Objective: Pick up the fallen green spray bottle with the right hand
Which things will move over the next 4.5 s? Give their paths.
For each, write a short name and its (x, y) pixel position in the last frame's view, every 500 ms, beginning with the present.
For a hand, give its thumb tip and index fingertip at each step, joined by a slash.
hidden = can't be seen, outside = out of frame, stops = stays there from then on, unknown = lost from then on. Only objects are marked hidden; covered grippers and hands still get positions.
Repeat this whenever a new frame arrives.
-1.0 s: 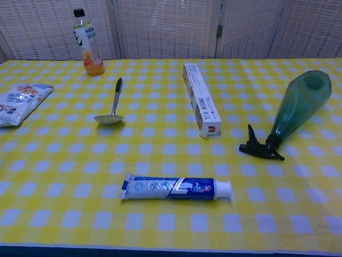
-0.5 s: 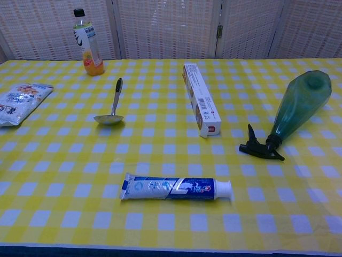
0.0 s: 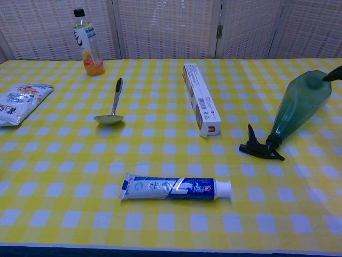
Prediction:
green spray bottle: (296, 111) (296, 111) (296, 111) (291, 104) (280, 78) (291, 79) (292, 80) (292, 79) (287, 78) (284, 78)
five-fingered robot hand: (341, 112)/(323, 80) (310, 133)/(264, 103) (298, 140)/(266, 122) (282, 126)/(269, 115) (270, 84)/(270, 60) (300, 51)/(302, 46) (303, 52)/(303, 47) (301, 52)/(303, 44) (302, 50)/(297, 32) (310, 50)/(303, 30)

